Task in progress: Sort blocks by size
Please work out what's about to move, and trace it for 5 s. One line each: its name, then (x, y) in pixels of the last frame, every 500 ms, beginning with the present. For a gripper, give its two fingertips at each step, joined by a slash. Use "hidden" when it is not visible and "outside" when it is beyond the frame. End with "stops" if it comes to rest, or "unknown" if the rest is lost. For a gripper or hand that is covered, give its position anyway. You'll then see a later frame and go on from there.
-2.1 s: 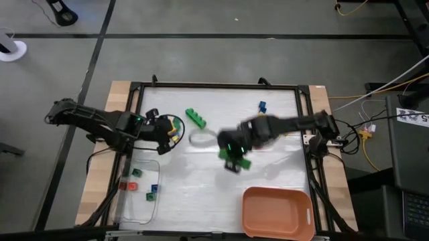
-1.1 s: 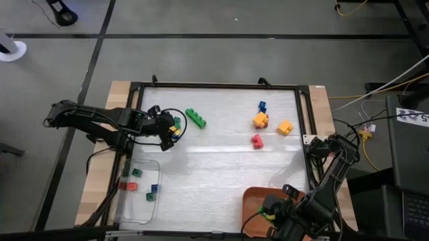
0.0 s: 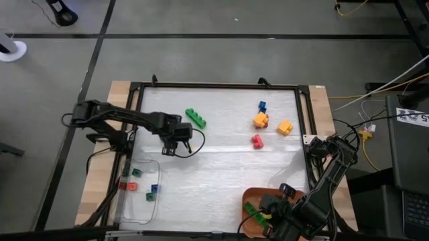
robot's left gripper: (177, 134)/(176, 141) (179, 130)/(178, 137) (179, 130)/(178, 137) (177, 134)/(177, 138) (178, 135)/(178, 137) (176, 147)/(175, 150) (156, 171)/(156, 174) (144, 180)/(146, 186) (157, 169)/(158, 177) (163, 159)/(164, 167) (161, 155)/(163, 162)
robot's right gripper: (267, 213)/(269, 206) (265, 215)/(270, 204) (265, 215)/(270, 204) (265, 215)/(270, 204) (257, 196)/(262, 185) (245, 169)/(247, 158) (241, 144)/(242, 133) (241, 128)/(243, 118) (232, 125)/(234, 116) (199, 123)/(204, 115) (199, 124)/(204, 116)

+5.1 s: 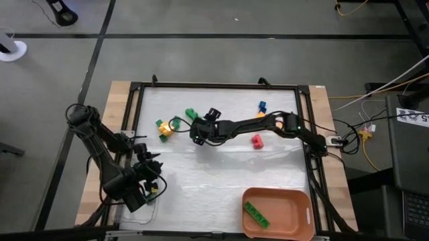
long green brick: (196, 118) (195, 117) (195, 115) (194, 114) (190, 120) (200, 133) (223, 170) (251, 208) (269, 214) (273, 212) (276, 210)
robot's left gripper: (160, 154)/(162, 161) (160, 153)/(162, 160) (160, 154)/(163, 161) (160, 154)/(163, 161) (160, 154)/(163, 161) (160, 153)/(163, 160) (182, 152)/(184, 159) (202, 143)/(202, 150) (202, 136)/(203, 144) (207, 129)/(208, 136) (218, 117)/(220, 122)
robot's right gripper: (199, 125)/(204, 117) (198, 125)/(203, 118) (202, 119)/(205, 114) (204, 116)/(205, 115) (203, 120)/(203, 119) (213, 133)/(213, 132) (238, 172)/(238, 172) (269, 211)/(269, 211) (284, 216)/(285, 213) (277, 211)/(279, 204) (262, 180)/(264, 173)

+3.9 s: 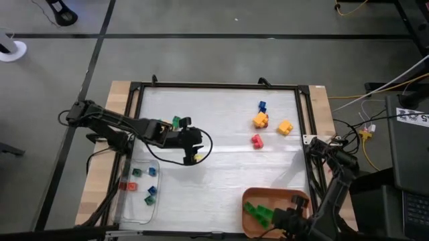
long green brick: (269, 214) (272, 212) (276, 211) (279, 209) stops
red brick: (257, 141) (257, 141) (257, 141) (257, 141) (257, 141) (257, 141) (257, 141) (257, 141) (257, 141) (256, 142) (247, 143)
robot's left gripper: (202, 137)/(203, 144) (203, 131)/(204, 138) (217, 117)/(219, 123) (221, 120)/(223, 125) (217, 122)/(218, 128) (217, 122)/(218, 128) (217, 122)/(218, 128) (217, 123)/(218, 128) (217, 123)/(218, 128) (217, 123)/(218, 128) (212, 121)/(213, 127)
robot's right gripper: (284, 216)/(285, 214) (280, 214)/(282, 207) (264, 189)/(265, 181) (255, 143)/(258, 136) (266, 130)/(270, 125) (263, 132)/(267, 128) (258, 137)/(262, 134) (256, 141)/(261, 138) (257, 141)/(261, 138) (257, 143)/(260, 141) (249, 142)/(251, 140)

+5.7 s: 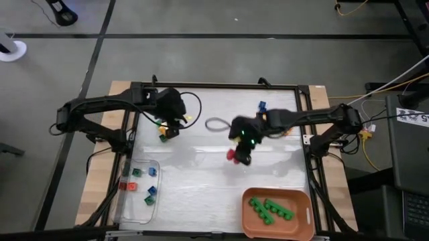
red brick: (234, 156) (255, 192) (261, 211) (260, 221) stops
robot's left gripper: (182, 119)/(183, 126) (180, 120)/(181, 126) (180, 120)/(181, 126) (183, 119)/(185, 124) (193, 113)/(195, 119) (199, 116)/(201, 121) stops
robot's right gripper: (235, 157)/(235, 154) (257, 195)/(257, 191) (267, 206)/(268, 199) (267, 202)/(268, 192) (264, 159)/(265, 149) (257, 127)/(261, 119) (255, 109)/(263, 105) (271, 117)/(277, 110) (261, 119)/(267, 113) stops

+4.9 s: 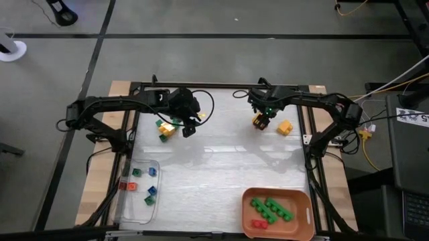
yellow brick: (259, 120) (259, 120) (257, 120) (256, 120) (255, 120) (254, 121) (252, 123) (249, 125) stops
robot's left gripper: (199, 117)/(200, 124) (199, 117)/(200, 124) (199, 117)/(200, 124) (199, 117)/(200, 124) (199, 117)/(200, 124) (199, 117)/(200, 124) (206, 125)/(206, 131) (212, 129)/(212, 135) (215, 139)/(214, 145) stops
robot's right gripper: (264, 120)/(269, 114) (263, 121)/(268, 115) (262, 122)/(267, 116) (259, 122)/(263, 117) (260, 122)/(262, 120) (260, 121)/(260, 121) (256, 126)/(258, 124) (253, 127)/(256, 123) (251, 125)/(254, 121) stops

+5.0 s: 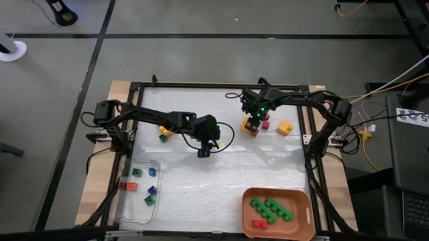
yellow brick: (248, 124) (247, 123) (243, 124) (241, 125) (241, 125) (237, 128) (230, 135) (235, 157) (259, 200) (264, 216) (262, 217)
robot's left gripper: (217, 139)/(216, 146) (217, 139)/(216, 146) (217, 139)/(216, 146) (217, 139)/(216, 146) (217, 139)/(216, 146) (216, 139)/(215, 146) (205, 134)/(205, 141) (190, 129)/(190, 136) (193, 128)/(194, 135) (218, 149)/(217, 157) (237, 184)/(234, 192)
robot's right gripper: (252, 124)/(255, 119) (250, 125)/(253, 120) (245, 127)/(248, 122) (243, 128)/(246, 123) (244, 127)/(245, 124) (241, 130)/(243, 127) (231, 134)/(231, 132) (240, 158)/(239, 154) (264, 200)/(264, 195) (270, 217)/(271, 209) (265, 214)/(266, 202)

